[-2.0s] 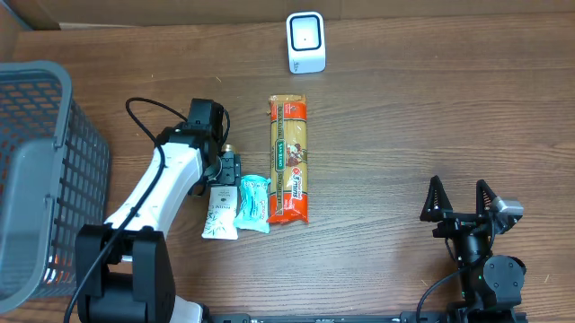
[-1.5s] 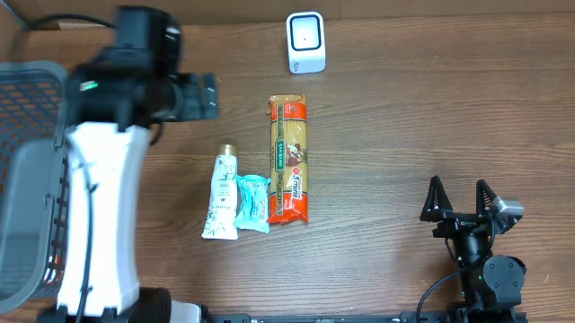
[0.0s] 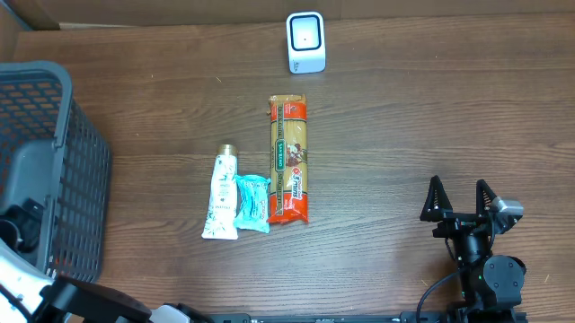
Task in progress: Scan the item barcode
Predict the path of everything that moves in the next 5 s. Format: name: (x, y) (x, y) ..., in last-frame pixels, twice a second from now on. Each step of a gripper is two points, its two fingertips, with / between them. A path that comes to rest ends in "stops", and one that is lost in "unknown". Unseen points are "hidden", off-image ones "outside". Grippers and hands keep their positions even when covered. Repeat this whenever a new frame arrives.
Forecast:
small orange tissue pack: (52, 267) hidden hidden hidden hidden (323, 108) (333, 145) (344, 174) (351, 181) (357, 186) (357, 186)
left gripper: (41, 214)/(27, 203) (45, 239)/(31, 233) outside outside outside (327, 115)/(322, 102) (338, 150)/(329, 142) (320, 159)/(310, 150) (278, 134)/(272, 120) (233, 116)/(231, 99) (192, 121)/(190, 110)

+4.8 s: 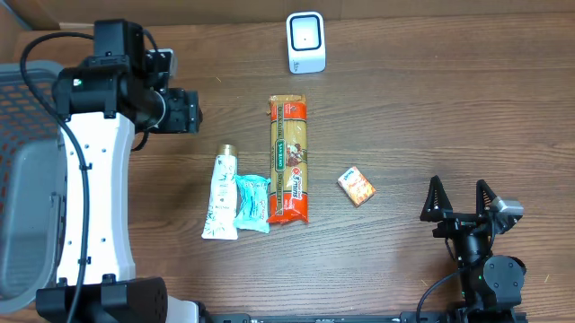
left gripper: (201, 121)/(199, 109) (179, 120)/(177, 110) (164, 121)/(163, 111) stops
right gripper: (436, 177)/(481, 180) (436, 177)/(481, 180) (436, 177)/(481, 180) (436, 177)/(481, 180) (436, 177)/(481, 180) (436, 177)/(481, 180) (433, 177)/(478, 179) (409, 188)/(451, 179) (387, 202)/(423, 188) (386, 200)/(421, 191) (384, 196)/(408, 192)

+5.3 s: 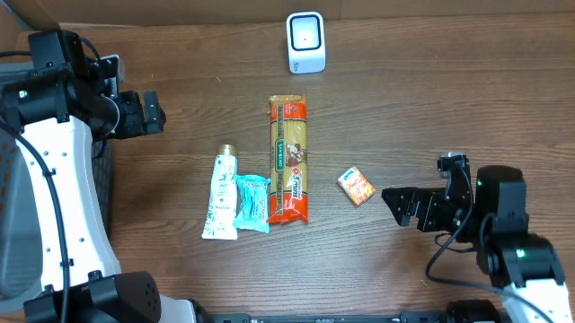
small orange tissue pack: (357, 186) (357, 186) (357, 186) (357, 186) (357, 186) (357, 186) (354, 189) (347, 174) (339, 129) (332, 88) (326, 40)
right gripper: (383, 193)/(392, 190) (379, 183)/(387, 180) (376, 173)/(383, 169) (372, 170)/(377, 165) (366, 179)/(363, 168) (361, 184)/(355, 175) (355, 188)/(350, 183) (349, 172)/(346, 169) (342, 128)/(341, 124) (335, 88)/(334, 85) (327, 45)/(326, 41)

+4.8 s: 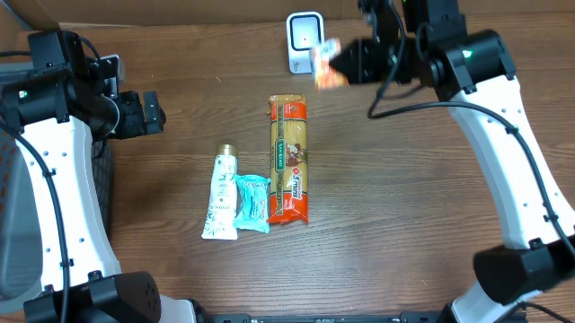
small orange tissue pack: (328, 64) (323, 5) hidden hidden hidden hidden (317, 66) (414, 100) (437, 140) (438, 157) hidden
right gripper: (331, 65)/(330, 61) (322, 15)/(322, 10) (303, 16)/(305, 11) (302, 24)/(304, 19) (301, 32)/(303, 27) (299, 36)/(301, 30) (316, 70)/(314, 64) (418, 102)/(417, 96) (450, 134)/(443, 124) (431, 149)/(420, 133) (337, 151)/(339, 134)

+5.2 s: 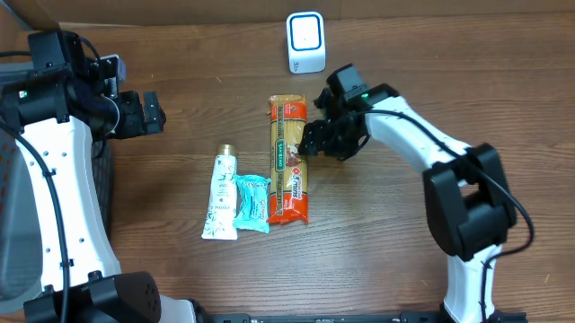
spaghetti packet with orange ends: (288, 159) (288, 159) (302, 163) (360, 169) (341, 179) (317, 185) stops
right gripper: (300, 152)/(307, 135) (296, 158)/(301, 147) (309, 161)/(312, 152) (357, 169)/(365, 165) (325, 182)/(341, 177) (311, 172)/(325, 161) (337, 155)/(340, 134) (332, 170)/(337, 148) (323, 176)/(328, 153) (314, 184)/(319, 159) (295, 206)/(295, 181)

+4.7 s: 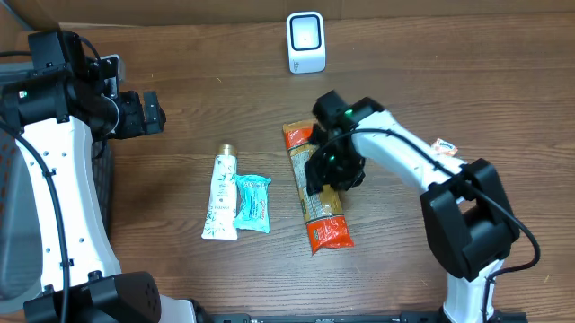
spaghetti packet with orange ends: (317, 185) (318, 186) (317, 185) (332, 169) (333, 148) (333, 131) (333, 131) (332, 127) (331, 143) (329, 153) (318, 151)
right gripper: (310, 193)/(312, 167) (286, 215)/(284, 191) (287, 232)/(284, 211) (320, 203)/(318, 179) (325, 165)/(331, 144) (318, 142)/(331, 118) (317, 135)/(331, 115) (320, 129)/(329, 118) (333, 143)/(343, 124) (339, 148)/(349, 126) (325, 148)/(334, 137)

